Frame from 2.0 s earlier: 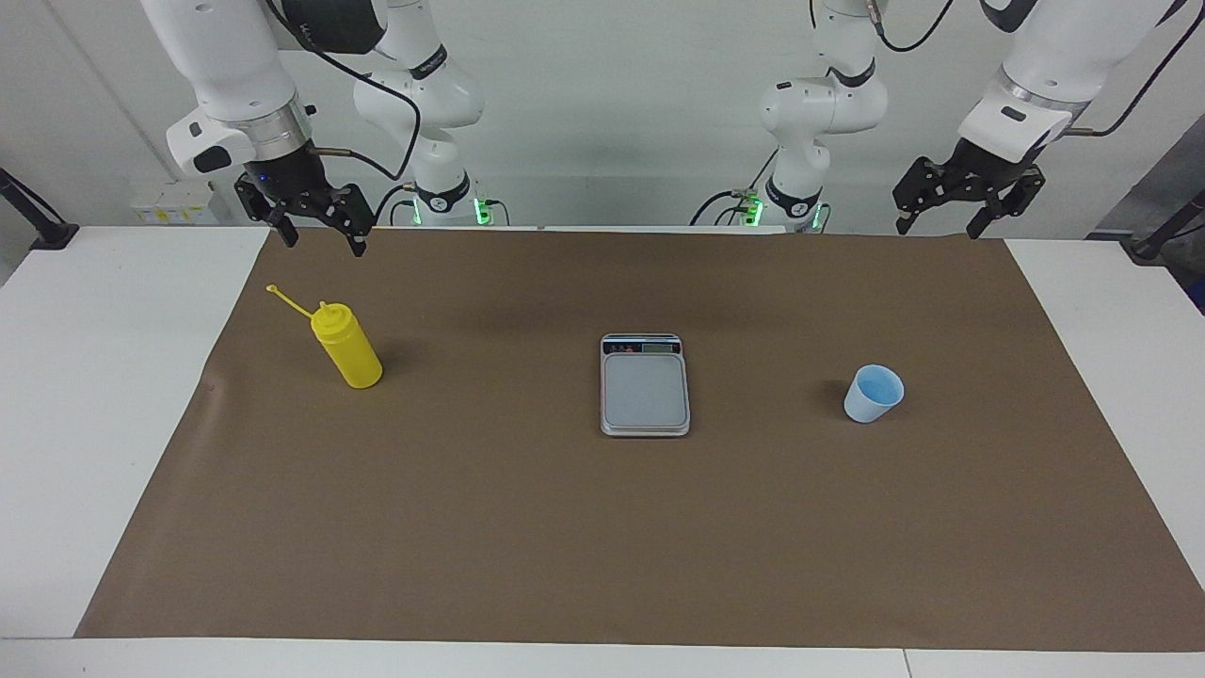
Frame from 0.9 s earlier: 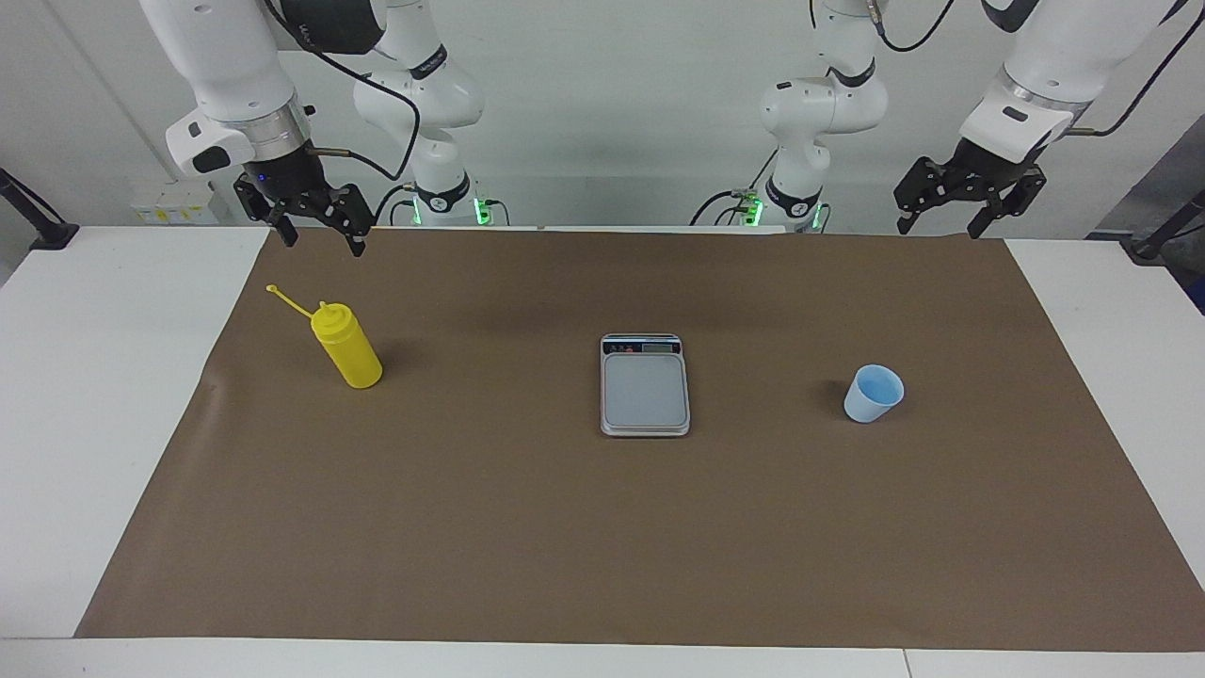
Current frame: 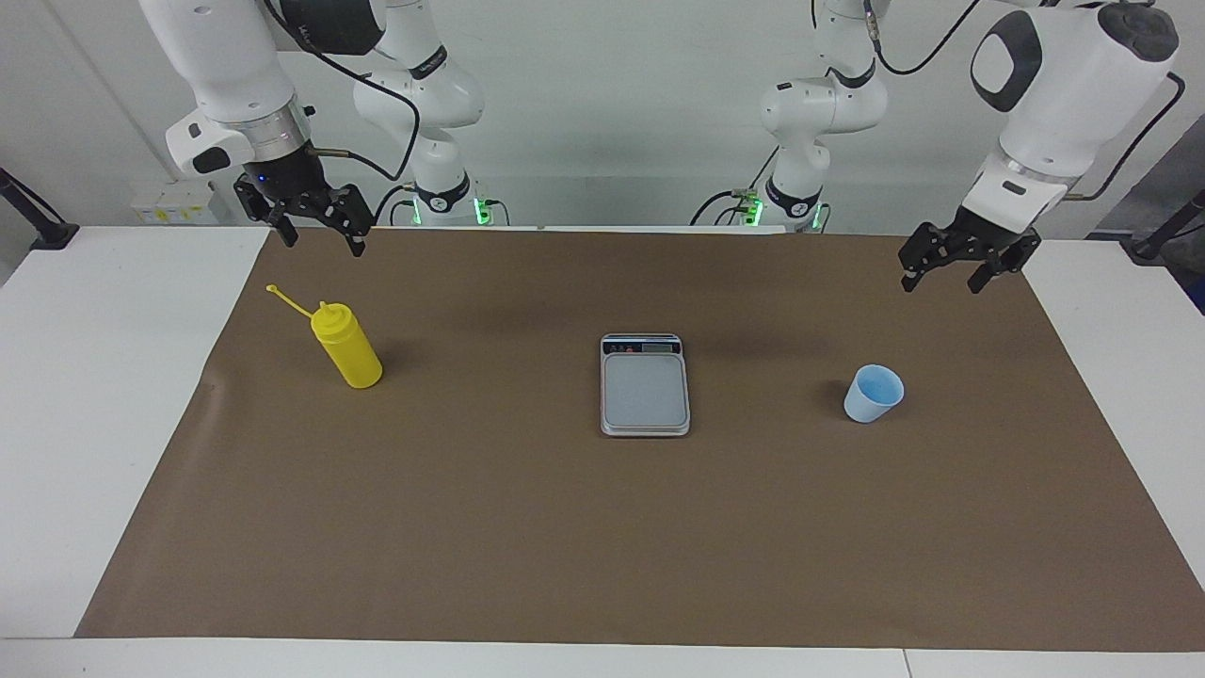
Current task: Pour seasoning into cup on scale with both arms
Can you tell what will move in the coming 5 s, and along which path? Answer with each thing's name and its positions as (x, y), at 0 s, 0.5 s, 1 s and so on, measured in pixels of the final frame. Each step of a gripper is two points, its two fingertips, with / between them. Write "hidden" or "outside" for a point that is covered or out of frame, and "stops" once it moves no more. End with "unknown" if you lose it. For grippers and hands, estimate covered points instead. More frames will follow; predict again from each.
light blue cup: (874, 394) (874, 394) (874, 394) (874, 394) (874, 391) (864, 377) (801, 356) (696, 351) (654, 363) (651, 372) (648, 373)
robot's left gripper: (912, 288)/(974, 288) (901, 359)/(955, 357) (896, 382)/(946, 377) (880, 388)/(927, 382) (882, 391)/(897, 389) (907, 379)/(909, 379) (820, 356)/(822, 356) (714, 344)/(716, 344) (672, 367)/(673, 367) stops

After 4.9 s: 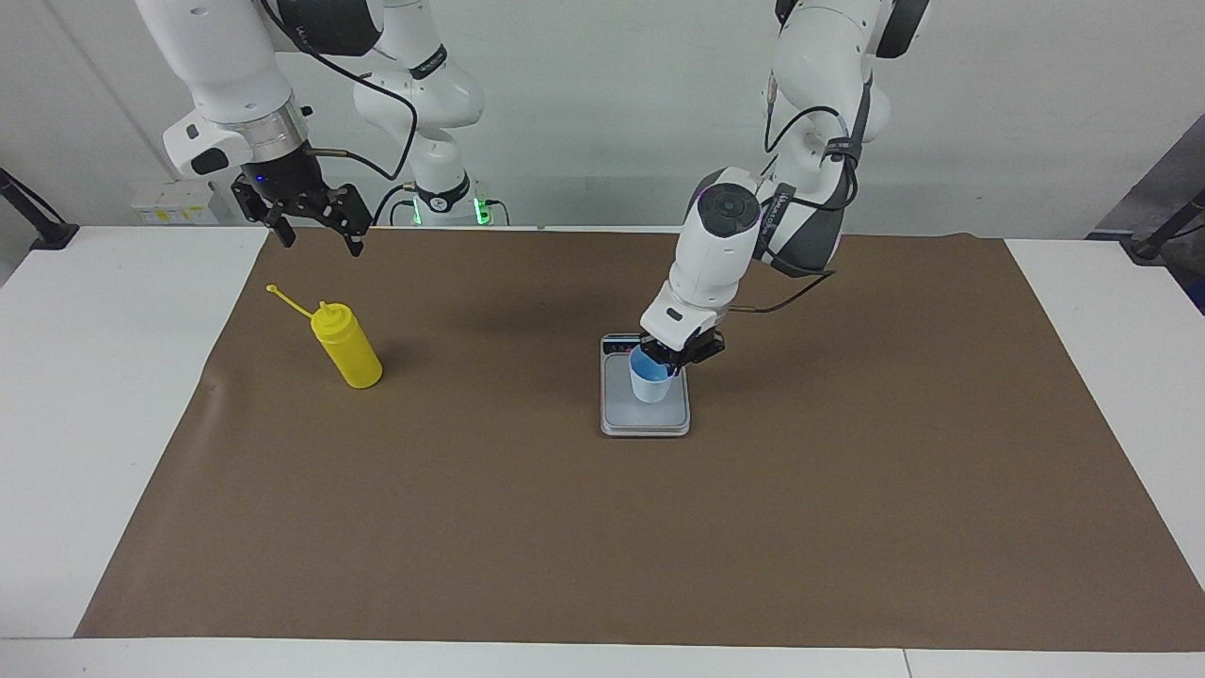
robot's left gripper: (671, 374)/(673, 374) (665, 371)/(669, 371) (688, 368)/(735, 364) (793, 339)/(854, 338) (877, 302)/(941, 306) (895, 268)/(962, 274) (905, 261)/(972, 267) (906, 247)/(974, 253) stops
robot's right gripper: (292, 242)/(355, 251) (292, 243)/(355, 251) (292, 243)/(355, 251) (286, 245)/(351, 250) (263, 255)/(327, 251) (244, 280)/(306, 263) (234, 301)/(291, 281) (260, 318)/(311, 292) (280, 331)/(327, 303) (300, 343)/(345, 314) (309, 351)/(353, 321)

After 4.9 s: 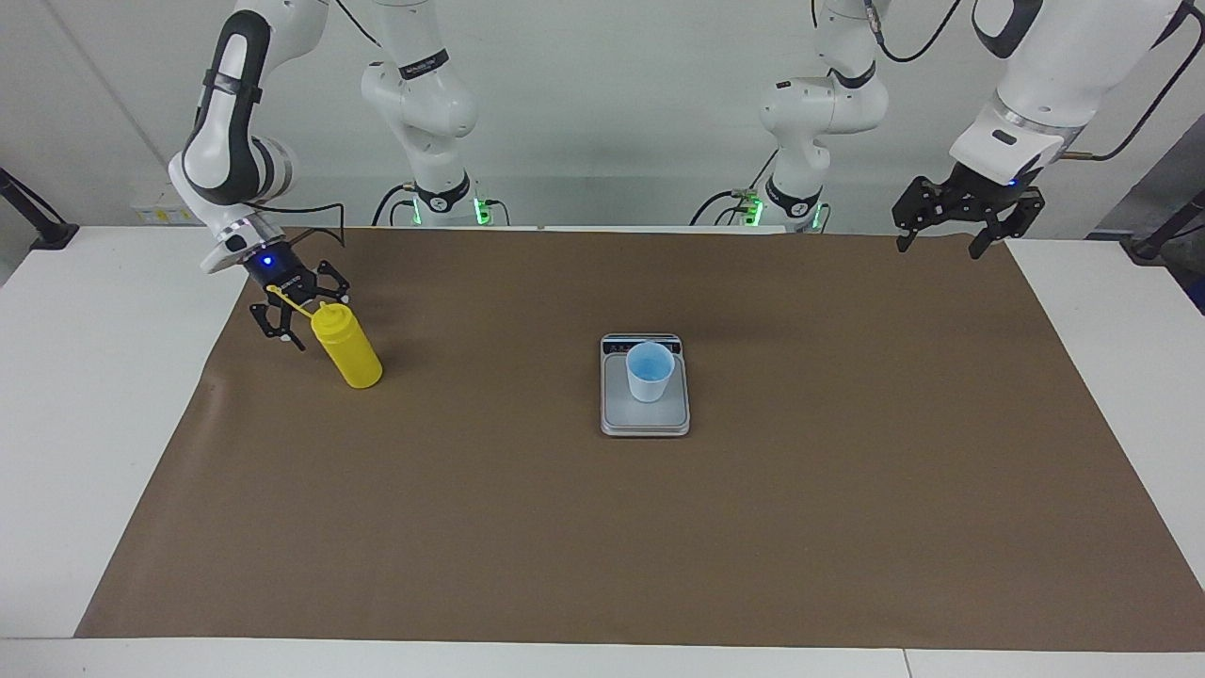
yellow squeeze bottle: (346, 345) (346, 345) (347, 347) (348, 348) (348, 349) (350, 353) (360, 358) (399, 362) (443, 362) (463, 365) (463, 367)
robot's right gripper: (307, 349)/(351, 320) (323, 356)/(367, 325) (337, 366)/(382, 336) (337, 373)/(383, 344) (347, 374)/(377, 355) (348, 377)/(375, 360) (359, 382)/(387, 364) (398, 391)/(427, 373) (437, 388)/(467, 373) (455, 391)/(484, 376) (457, 394)/(485, 379)

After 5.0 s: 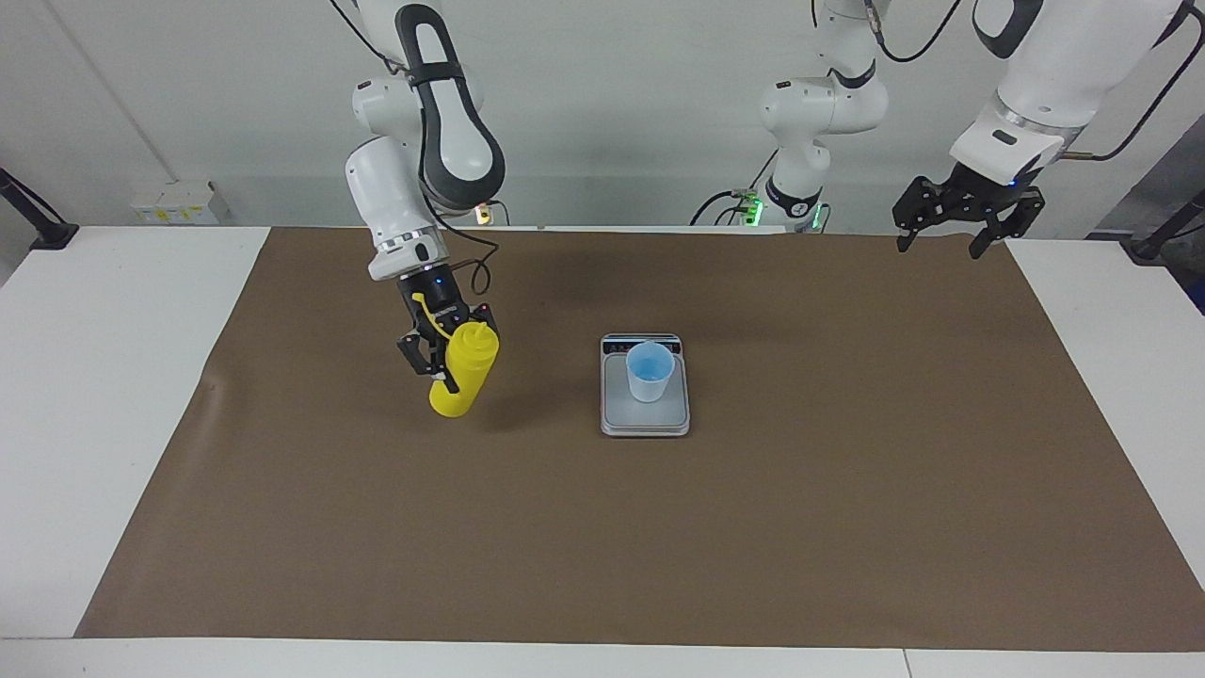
yellow squeeze bottle: (463, 367) (458, 372) (459, 373) (470, 371) (496, 375) (500, 384) (518, 390) (552, 389) (568, 382) (577, 378) (576, 371)
robot's right gripper: (457, 394)/(485, 379) (447, 402)/(473, 385) (451, 400)/(477, 380) (462, 397)/(487, 377) (483, 400)/(508, 382) (485, 412)/(502, 395) (510, 414)/(516, 399) (542, 415)/(538, 402) (564, 405)/(554, 395) (582, 398)/(569, 387) (578, 391)/(564, 381)

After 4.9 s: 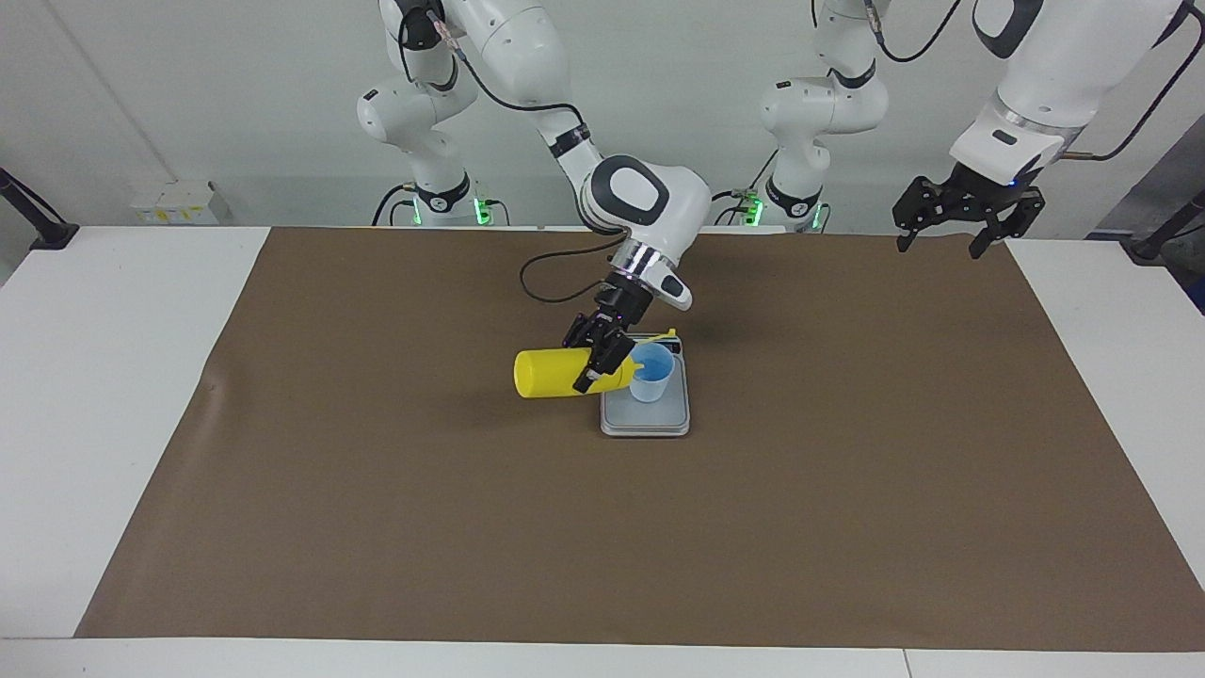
yellow squeeze bottle: (576, 371) (575, 369) (574, 367) (574, 367) (571, 363) (559, 348) (535, 332) (488, 327) (435, 326) (379, 327) (333, 338)
robot's right gripper: (579, 392)/(565, 382) (576, 388)/(561, 377) (577, 387)/(561, 376) (577, 386)/(561, 376) (576, 384)/(561, 374) (560, 370)/(551, 361) (529, 350)/(528, 339) (477, 352)/(489, 338) (435, 349)/(457, 332) (367, 355)/(393, 333) (321, 361)/(347, 337)

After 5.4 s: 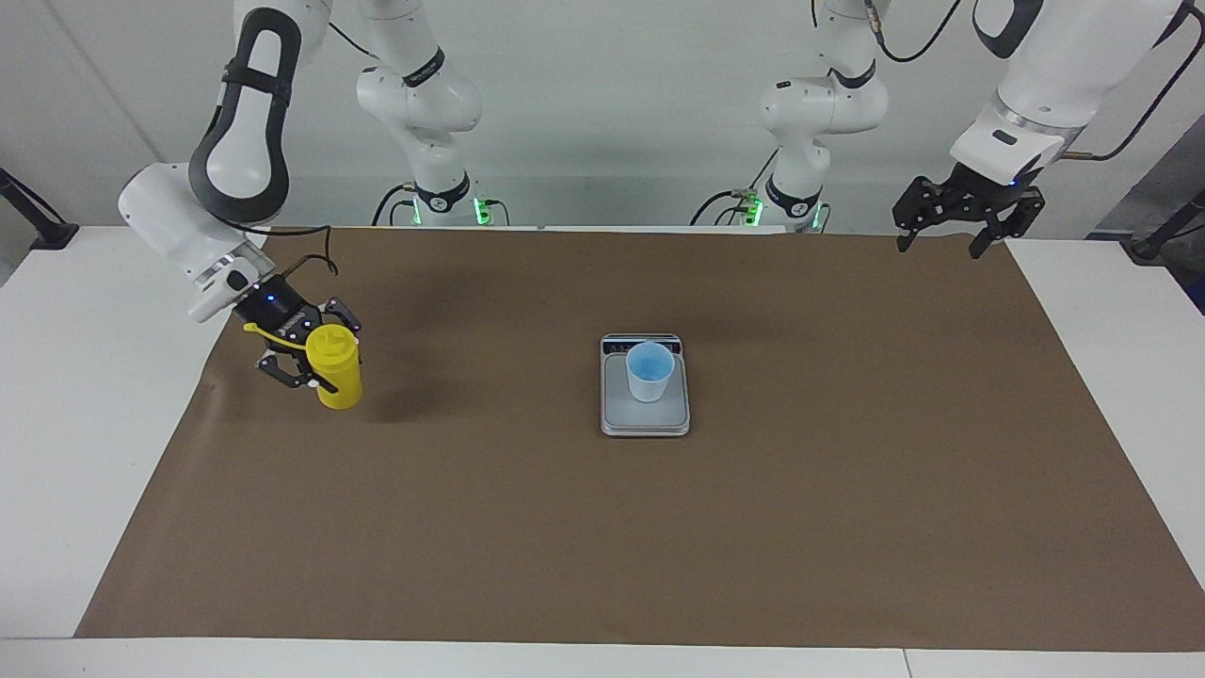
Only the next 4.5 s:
yellow squeeze bottle: (333, 365) (370, 380) (379, 385) stops
robot's right gripper: (336, 391)/(361, 367) (372, 406)/(397, 383) (384, 409)/(408, 387) (383, 411)/(408, 390) (373, 414)/(412, 380) (361, 411)/(405, 376) (331, 402)/(374, 368) (294, 388)/(337, 355) (260, 374)/(307, 341) (216, 342)/(273, 313)

